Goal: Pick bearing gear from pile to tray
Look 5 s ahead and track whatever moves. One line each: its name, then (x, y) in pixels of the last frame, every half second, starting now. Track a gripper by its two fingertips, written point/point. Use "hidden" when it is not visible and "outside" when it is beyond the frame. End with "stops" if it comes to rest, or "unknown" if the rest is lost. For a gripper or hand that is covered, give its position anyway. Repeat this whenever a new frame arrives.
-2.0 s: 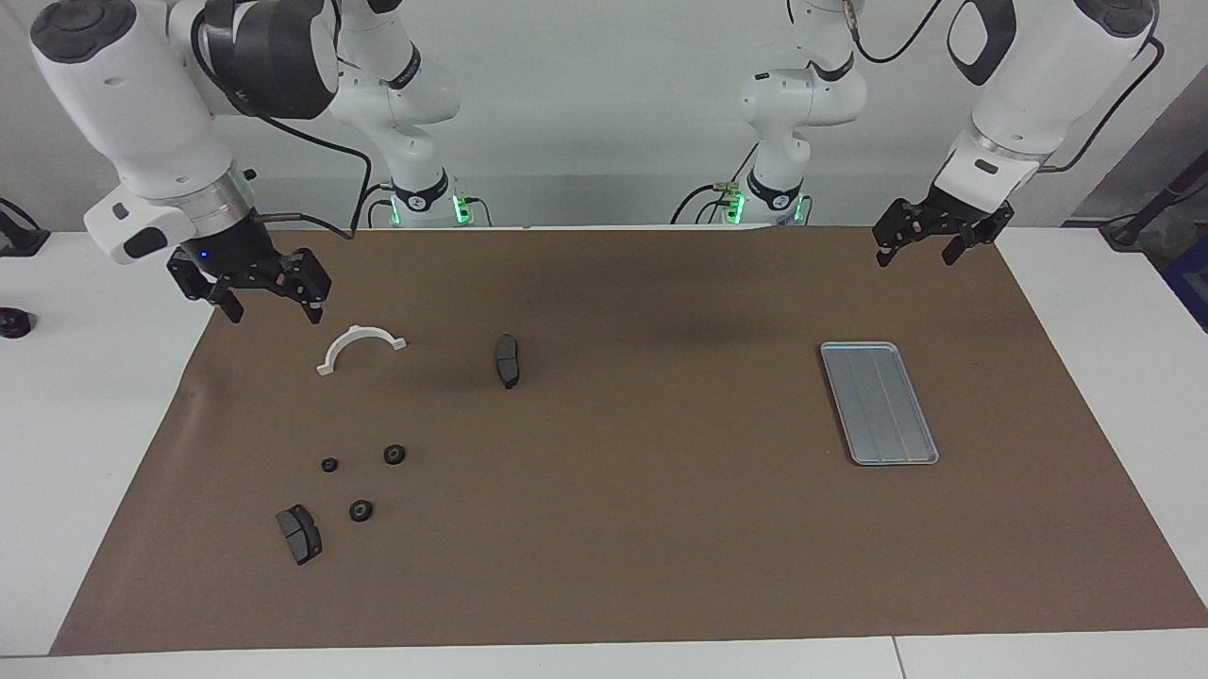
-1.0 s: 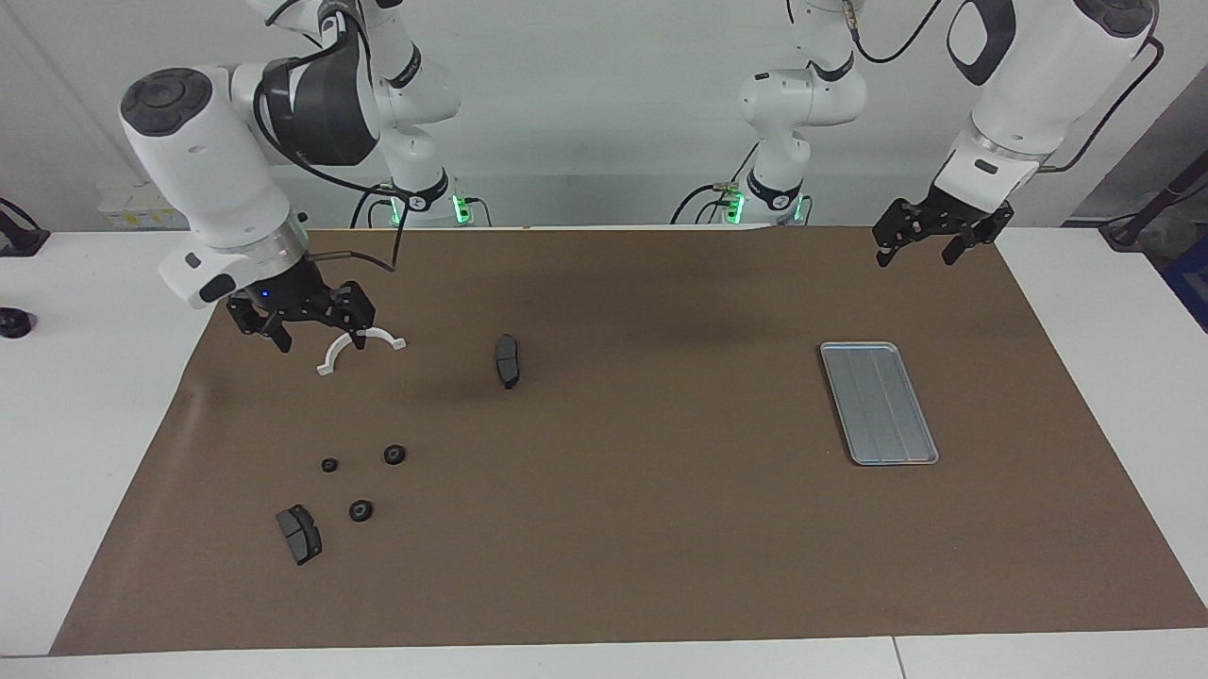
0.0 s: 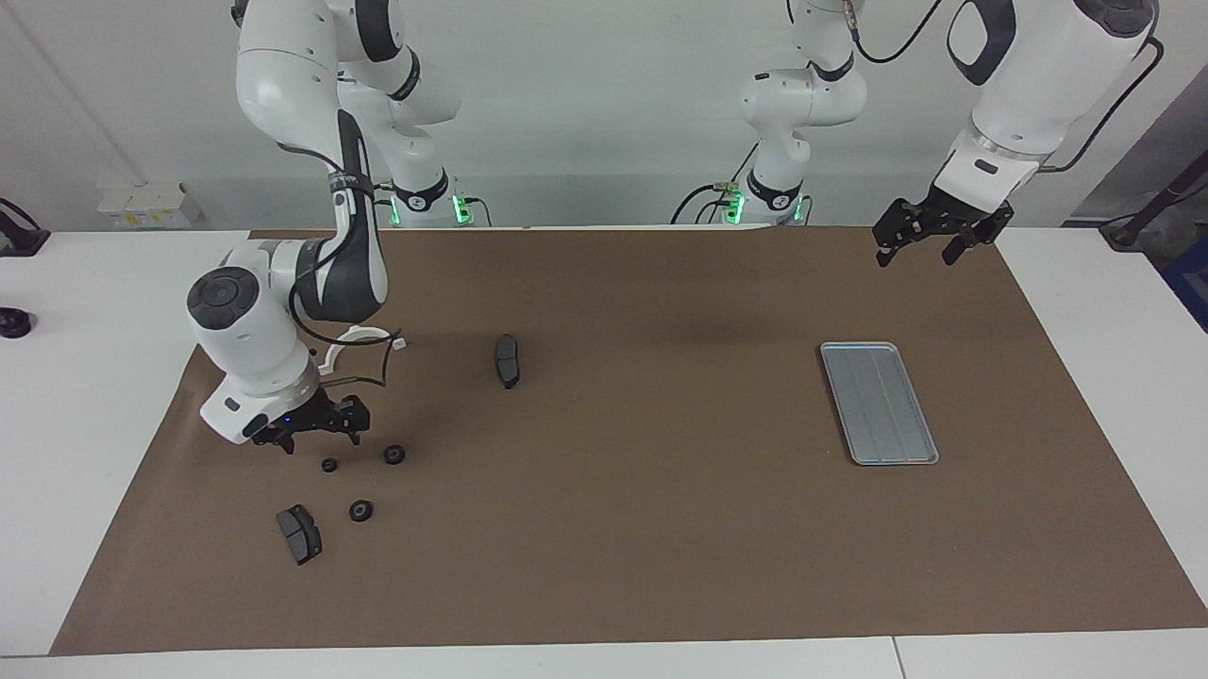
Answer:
small black bearing gear: (328, 464) (328, 464) (328, 464) (328, 464) (328, 464) (328, 464) (328, 466) (338, 469) (380, 466) (528, 432) (656, 409)
robot's right gripper: (292, 449)/(353, 440) (295, 457)/(353, 449) (306, 459)/(351, 453) (310, 461)/(337, 458) (312, 469)/(340, 467) (308, 474)/(338, 471) (314, 474)/(334, 473) (324, 475)/(339, 474) (412, 466)/(428, 464) (555, 429)/(569, 426) (651, 415)/(665, 412)

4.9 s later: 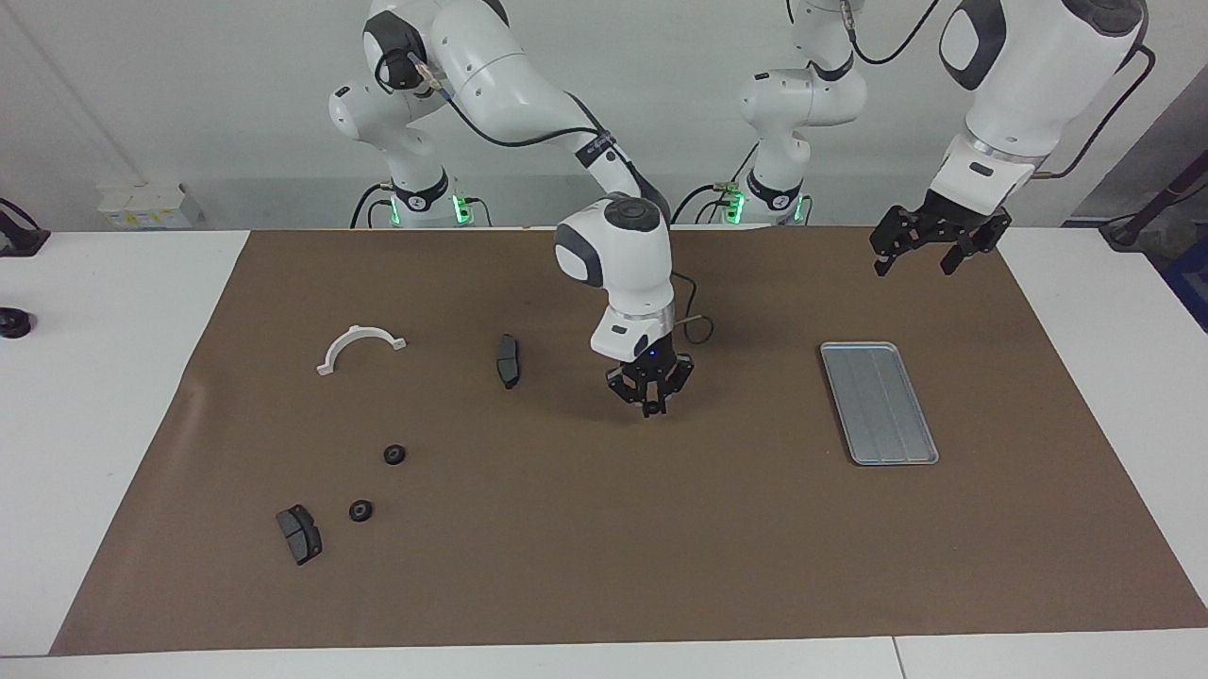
small black bearing gear: (653, 407) (676, 419) (676, 419) (676, 419) (676, 419) (676, 419) (705, 415) (862, 401) (875, 412) stops
black bearing gear: (360, 509) (360, 509) (360, 509) (360, 509) (360, 509) (360, 509) (360, 509) (361, 509) (366, 511) (424, 505) (540, 481)
robot's left gripper: (884, 272)/(946, 269) (850, 330)/(907, 325) (735, 403)/(780, 384) (667, 428)/(702, 408) (665, 426)/(687, 414) (668, 424)/(682, 416) (710, 420)/(720, 414) (868, 401)/(879, 396) (879, 412)/(889, 410) (873, 418)/(902, 413) (880, 374)/(932, 364)
robot's right gripper: (646, 414)/(659, 411) (666, 407)/(703, 400) (568, 454)/(625, 450) (393, 514)/(456, 509) (334, 531)/(393, 527) (306, 528)/(355, 528) (327, 527)/(372, 526) (344, 523)/(379, 523) (359, 517)/(380, 517) (415, 514)/(436, 512) (570, 487)/(590, 482)

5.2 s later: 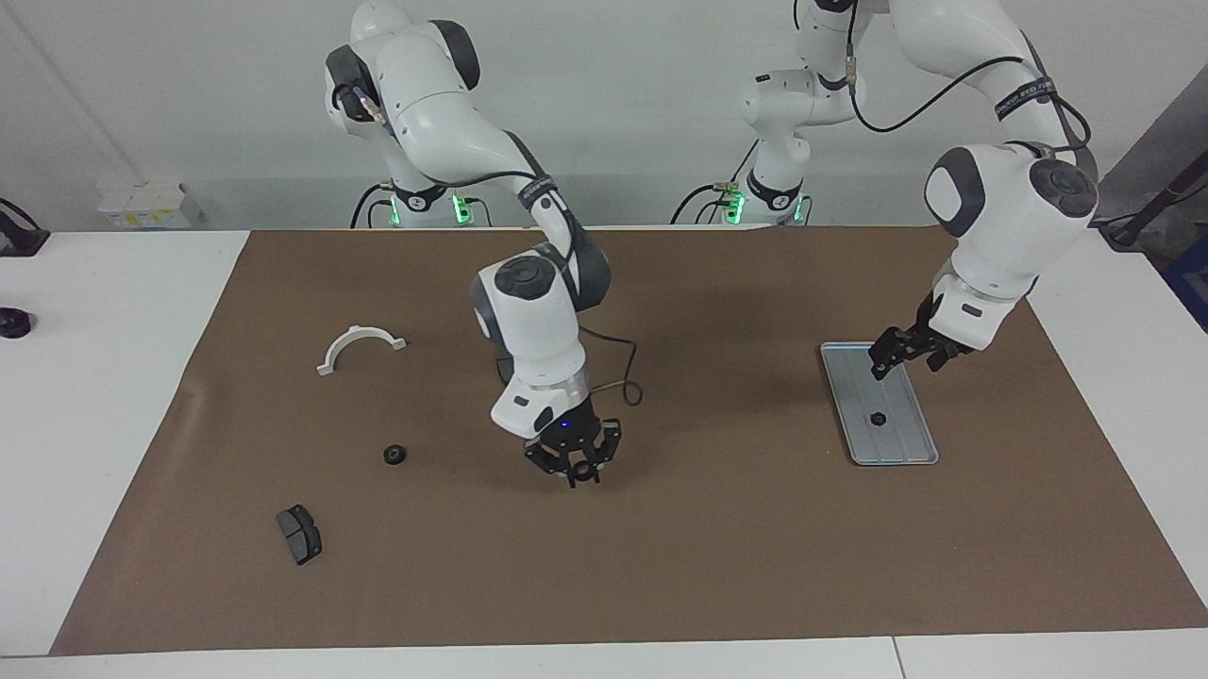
black bearing gear: (581, 471) (683, 450) (684, 461) (681, 462) (681, 462) (681, 462) (681, 463) (693, 462) (798, 426) (849, 388) (851, 373)
black bearing gear: (395, 455) (395, 455) (395, 455) (395, 455) hidden hidden hidden (395, 455) (393, 455) (438, 451) (514, 440)
robot's left gripper: (860, 366)/(911, 354) (790, 372)/(839, 355) (793, 414)/(835, 392) (704, 464)/(743, 436) (659, 477)/(695, 454) (681, 482)/(705, 466) (674, 479)/(698, 464) (688, 472)/(703, 462) (806, 431)/(822, 421) (873, 387)/(889, 381) (847, 378)/(866, 374)
robot's right gripper: (615, 472)/(635, 467) (682, 450)/(705, 446) (653, 454)/(702, 448) (503, 499)/(551, 498) (374, 508)/(419, 508) (378, 476)/(420, 478) (379, 463)/(417, 465) (373, 460)/(400, 463) (377, 460)/(398, 462) (414, 455)/(437, 455) (547, 442)/(570, 436)

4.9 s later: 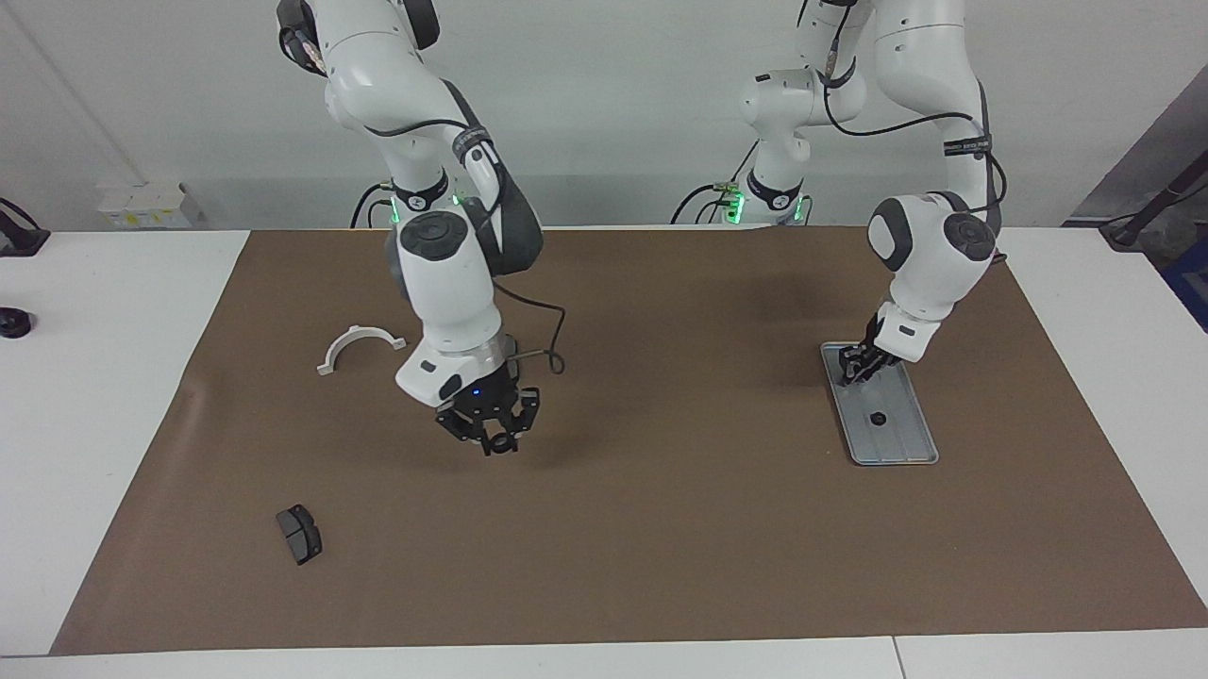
black bearing gear: (500, 443) (621, 411) (715, 409) (717, 413) (717, 413) (717, 413) (717, 413) (760, 408) (877, 385) stops
robot's left gripper: (848, 379)/(865, 375) (853, 362)/(899, 354) (855, 354)/(904, 342) (773, 394)/(820, 381) (701, 421)/(743, 404) (703, 420)/(733, 408) (710, 417)/(726, 410) (807, 400)/(823, 393) (893, 381)/(910, 378) (877, 379)/(899, 376) (850, 363)/(900, 362)
robot's right gripper: (530, 446)/(553, 441) (670, 410)/(690, 402) (703, 404)/(734, 391) (638, 424)/(686, 412) (498, 369)/(556, 359) (334, 287)/(401, 286) (270, 297)/(339, 298) (274, 300)/(346, 300) stops

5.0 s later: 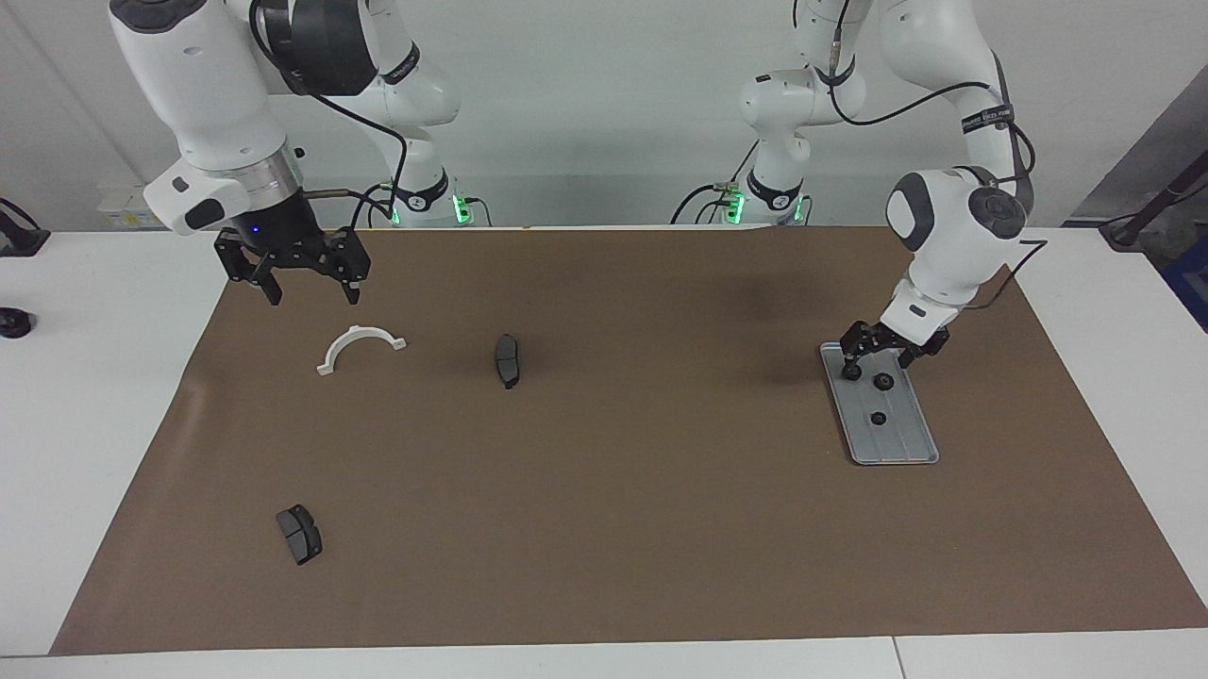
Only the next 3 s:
robot's left gripper: (848, 362)/(898, 361) (812, 336)/(865, 335) (850, 285)/(909, 284) (874, 245)/(936, 245) (883, 247)/(945, 248) stops

